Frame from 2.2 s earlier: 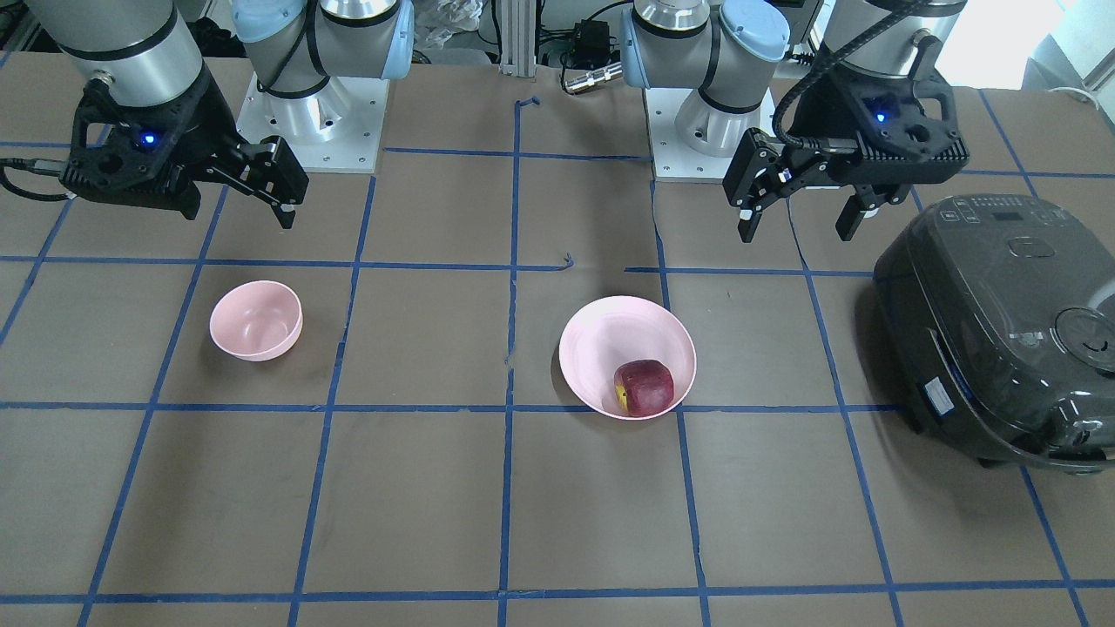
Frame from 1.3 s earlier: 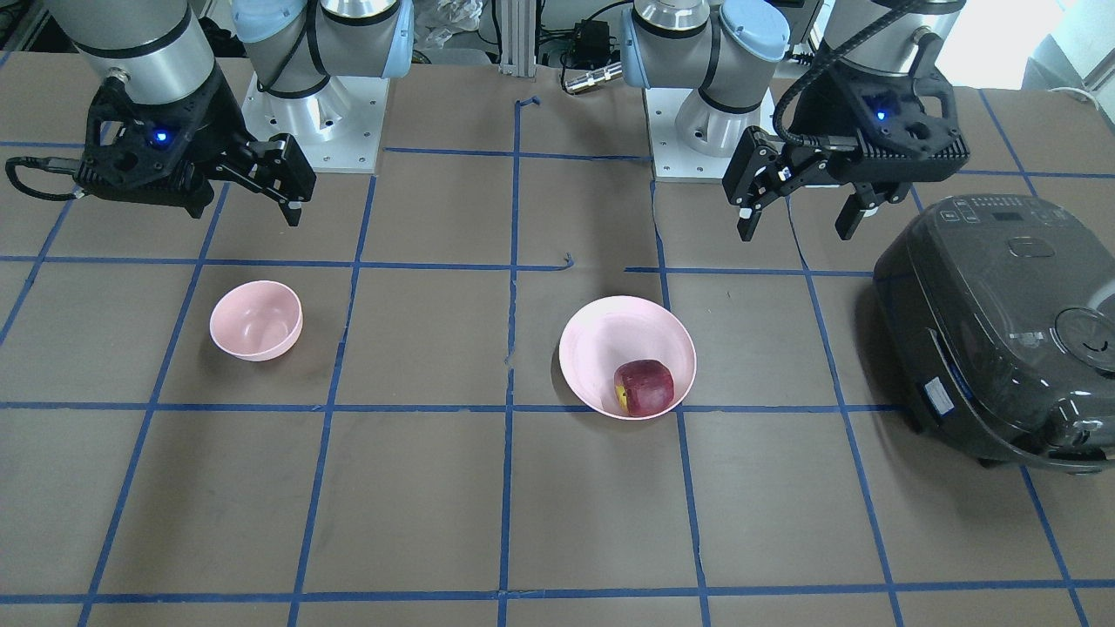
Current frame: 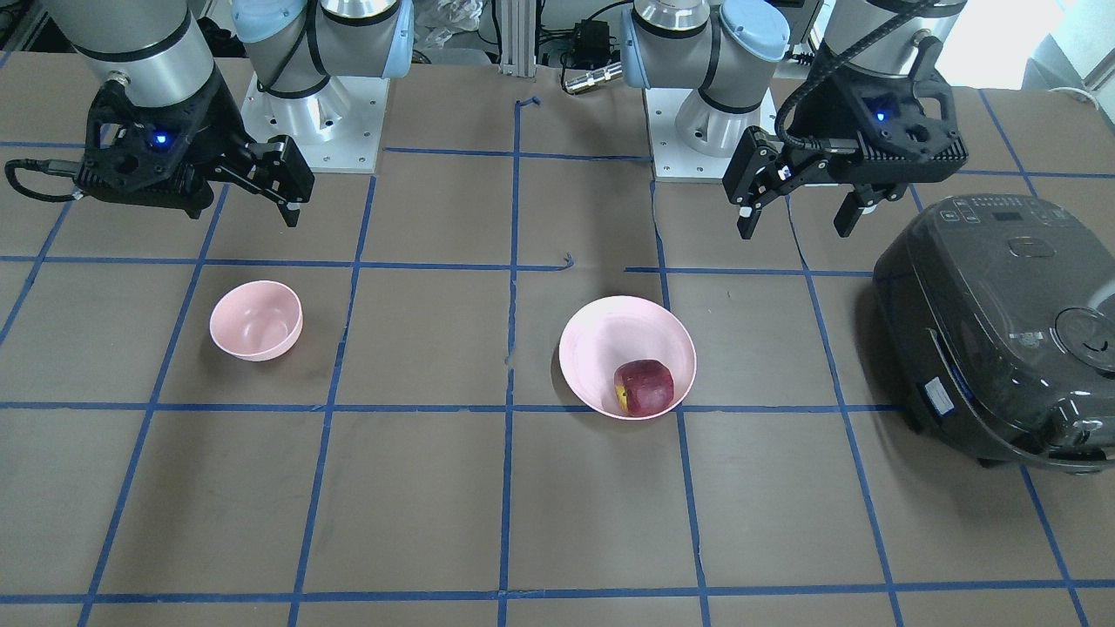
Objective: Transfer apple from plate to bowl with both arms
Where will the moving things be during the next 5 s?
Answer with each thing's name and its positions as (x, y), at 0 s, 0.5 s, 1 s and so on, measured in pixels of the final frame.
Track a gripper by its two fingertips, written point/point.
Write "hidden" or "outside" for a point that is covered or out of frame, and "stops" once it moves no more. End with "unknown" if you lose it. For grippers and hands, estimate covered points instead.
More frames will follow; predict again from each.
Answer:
small pink bowl: (256, 320) (256, 320) (256, 320) (256, 320) (256, 320) (257, 320) (257, 320) (272, 321) (318, 323) (358, 325) (384, 329)
robot's left gripper: (835, 232)/(748, 234) (824, 239)/(737, 240) (772, 289)/(696, 295) (710, 325)/(644, 334) (678, 339)/(621, 351) (640, 368)/(586, 375) (653, 374)/(598, 383) (661, 387)/(600, 386) (665, 401)/(602, 390) (665, 405)/(602, 398) (668, 409)/(607, 404)
robot's right gripper: (291, 219)/(203, 212) (291, 219)/(204, 211) (288, 223)/(202, 215) (243, 251)/(159, 250) (207, 299)/(132, 301) (242, 315)/(178, 318) (259, 315)/(200, 318) (240, 315)/(226, 315) (252, 322)/(249, 322) (345, 323)/(343, 323) (378, 324)/(375, 324)

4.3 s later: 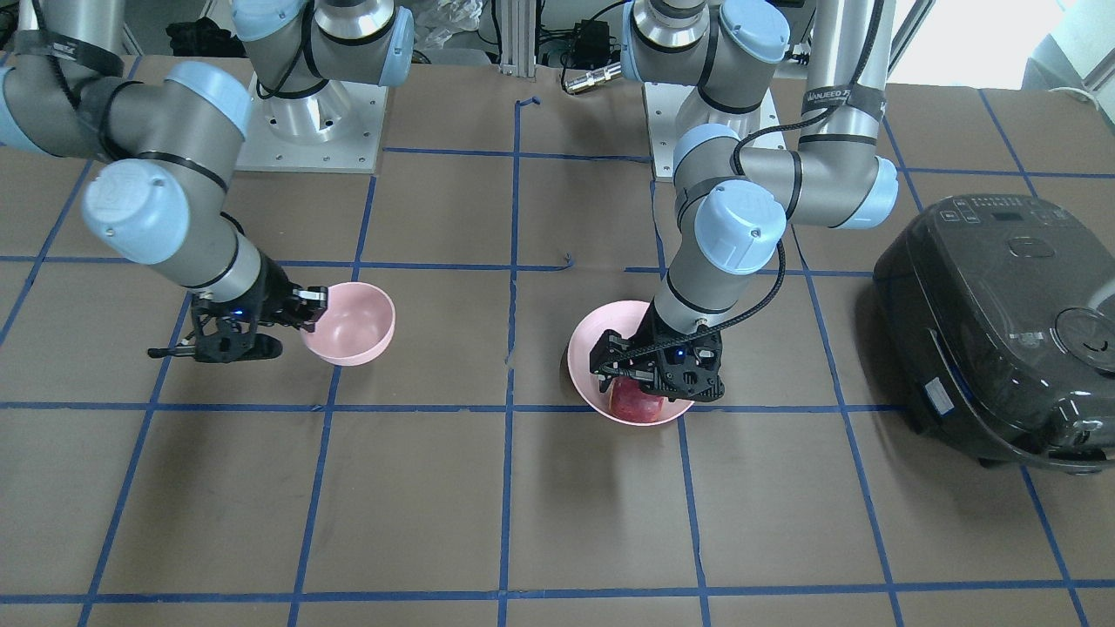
red apple: (638, 397) (638, 397) (639, 397) (629, 386) (603, 364) (525, 341) (447, 319) (409, 323) (402, 341) (412, 339) (416, 338)
small pink bowl: (348, 324) (375, 327) (401, 331) (415, 333) stops
robot's left gripper: (666, 405)/(603, 396) (664, 407)/(602, 401) (672, 409)/(612, 405) (667, 395)/(619, 393) (628, 364)/(575, 366) (528, 326)/(474, 330) (450, 315)/(397, 318) (437, 321)/(386, 324) (444, 325)/(383, 327) (485, 330)/(418, 330) (608, 343)/(540, 347)
robot's right gripper: (309, 324)/(306, 324) (374, 324)/(372, 324) (380, 324)/(377, 324) (394, 325)/(358, 326) (371, 335)/(304, 334) (316, 313)/(238, 309) (251, 296)/(167, 285) (234, 292)/(148, 279) (230, 288)/(143, 274) (227, 279)/(139, 266) (265, 256)/(179, 247)

